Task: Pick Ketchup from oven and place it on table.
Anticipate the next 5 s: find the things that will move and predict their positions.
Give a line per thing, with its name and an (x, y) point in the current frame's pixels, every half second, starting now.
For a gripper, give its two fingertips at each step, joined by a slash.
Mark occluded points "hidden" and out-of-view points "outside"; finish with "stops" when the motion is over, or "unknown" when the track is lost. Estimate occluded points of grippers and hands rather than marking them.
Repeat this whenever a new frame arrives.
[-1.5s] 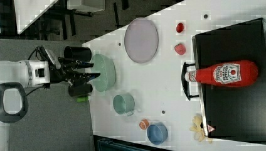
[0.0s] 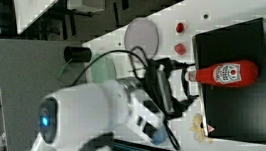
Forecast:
red ketchup bottle: (226, 74) (226, 74) (218, 76) (204, 78) (188, 79) (160, 75) (131, 72) (135, 74) (148, 77) (162, 81) (163, 81)
black robot gripper: (195, 64)/(199, 96) (221, 64)/(225, 98) (219, 66)/(222, 95) (206, 66)/(208, 91) (190, 65)/(192, 87) (159, 64)/(165, 81) (129, 63)/(139, 76) (127, 64)/(138, 76) (135, 65)/(145, 77) (143, 67)/(153, 79) (124, 64)/(133, 76)

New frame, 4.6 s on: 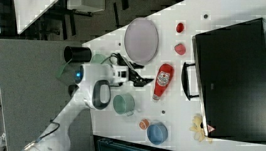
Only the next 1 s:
black robot gripper: (144, 67)/(154, 79) (121, 64)/(130, 75) (98, 61)/(106, 71)

